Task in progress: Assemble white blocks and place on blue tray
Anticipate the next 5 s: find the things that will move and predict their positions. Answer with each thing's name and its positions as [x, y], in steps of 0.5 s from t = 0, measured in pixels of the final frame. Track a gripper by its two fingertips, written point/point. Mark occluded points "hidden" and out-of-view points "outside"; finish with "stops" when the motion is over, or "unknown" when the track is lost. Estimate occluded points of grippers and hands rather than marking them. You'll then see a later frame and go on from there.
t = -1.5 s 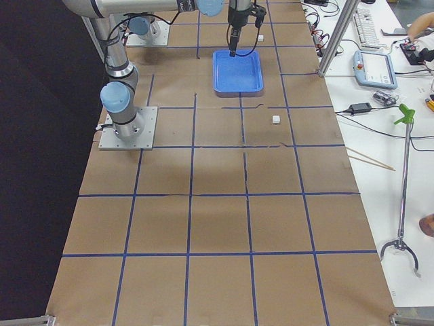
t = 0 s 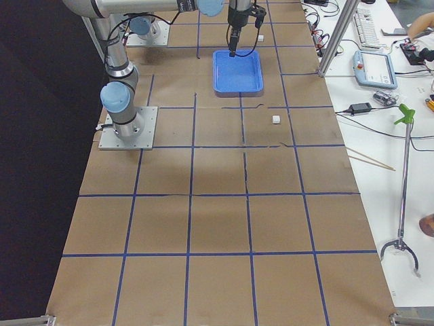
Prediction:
white block: [260, 38] [260, 38] [260, 38] hidden hidden hidden hidden hidden hidden hidden [236, 64]
right gripper: [232, 56]/[233, 50] [236, 58]/[235, 51] [239, 60]/[238, 52] [247, 66]/[240, 55] [254, 72]/[240, 59] [258, 76]/[239, 66] [267, 83]/[247, 77] [277, 90]/[257, 90] [281, 99]/[261, 100] [283, 109]/[264, 109] [285, 118]/[267, 118]
left gripper: outside outside [262, 36]/[265, 31] [259, 37]/[265, 35] [256, 39]/[265, 37] [257, 38]/[264, 38] [253, 37]/[260, 37] [249, 36]/[256, 36] [244, 44]/[251, 44] [238, 54]/[245, 54] [233, 63]/[240, 63]

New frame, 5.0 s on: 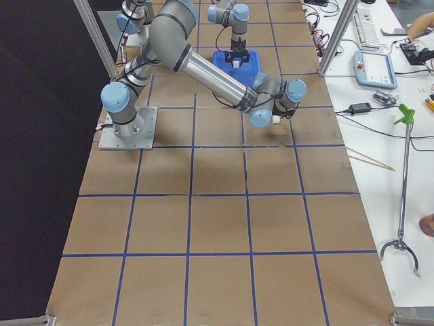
white block: [276, 120] [276, 120] [276, 120] [276, 120] [276, 120] [276, 118] [278, 112] [268, 97] [254, 80] [244, 71] [238, 72]
right gripper: [285, 118]/[267, 117] [285, 119]/[268, 118] [285, 120]/[268, 119] [284, 120]/[269, 120] [282, 120]/[270, 120] [280, 119]/[272, 119] [282, 112]/[275, 112] [271, 97]/[264, 97] [258, 80]/[251, 80] [248, 71]/[241, 71] [242, 72]/[234, 72]
left gripper: [233, 64]/[240, 64] [234, 56]/[246, 55] [236, 48]/[251, 46] [238, 40]/[257, 37] [240, 21]/[258, 17] [242, 5]/[259, 1] outside outside outside outside outside

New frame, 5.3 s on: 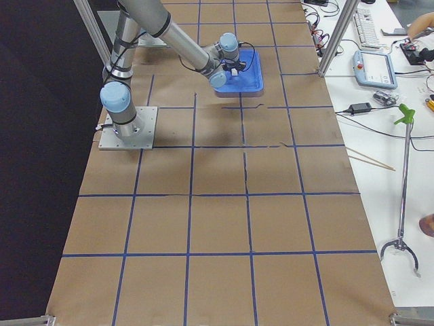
right gripper: [238, 72]/[231, 72] [239, 71]/[231, 71] [239, 70]/[232, 70] [239, 69]/[232, 69] [239, 69]/[231, 69] [239, 69]/[231, 69] [239, 70]/[231, 70] [240, 69]/[230, 69] [242, 69]/[228, 69] [244, 66]/[226, 64] [246, 64]/[228, 60]

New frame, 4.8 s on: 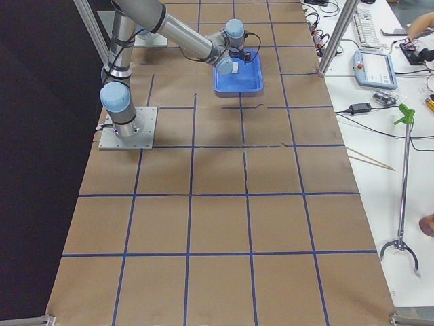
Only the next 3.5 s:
right gripper: [245, 64]/[226, 60] [248, 65]/[230, 58] [248, 64]/[233, 55] [241, 58]/[232, 49] [234, 54]/[231, 45] [231, 55]/[229, 46] [227, 56]/[228, 48] [224, 56]/[227, 49]

